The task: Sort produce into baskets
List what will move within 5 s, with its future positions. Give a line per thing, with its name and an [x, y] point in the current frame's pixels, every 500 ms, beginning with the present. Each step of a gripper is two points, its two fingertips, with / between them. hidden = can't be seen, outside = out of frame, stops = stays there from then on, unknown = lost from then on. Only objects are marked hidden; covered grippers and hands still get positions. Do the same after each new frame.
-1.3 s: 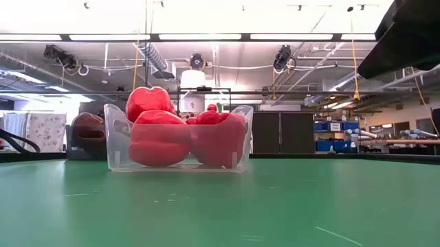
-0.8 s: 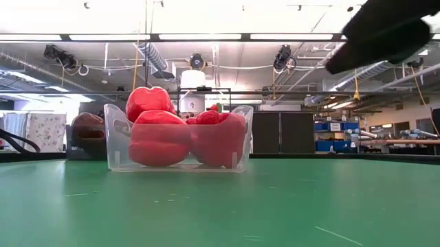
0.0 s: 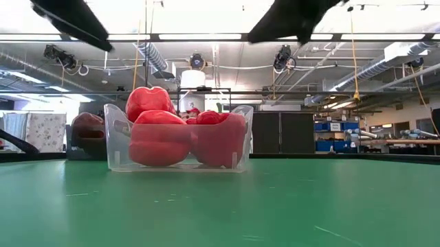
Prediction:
robot's left gripper: [111, 49]/[107, 38] [149, 54]/[151, 44] [136, 55]/[135, 50] [135, 80]/[135, 76] [123, 75]/[123, 70] [121, 77]/[120, 71] [121, 72]/[116, 68] [121, 73]/[117, 69] [122, 82]/[119, 77] stops
robot's right gripper: [252, 35]/[253, 38] [260, 45]/[260, 46] [301, 41]/[301, 41] [317, 62]/[317, 62] [326, 67]/[326, 67] [334, 72]/[334, 72] [349, 56]/[349, 56] [341, 69]/[341, 69] [332, 83]/[332, 85] stops

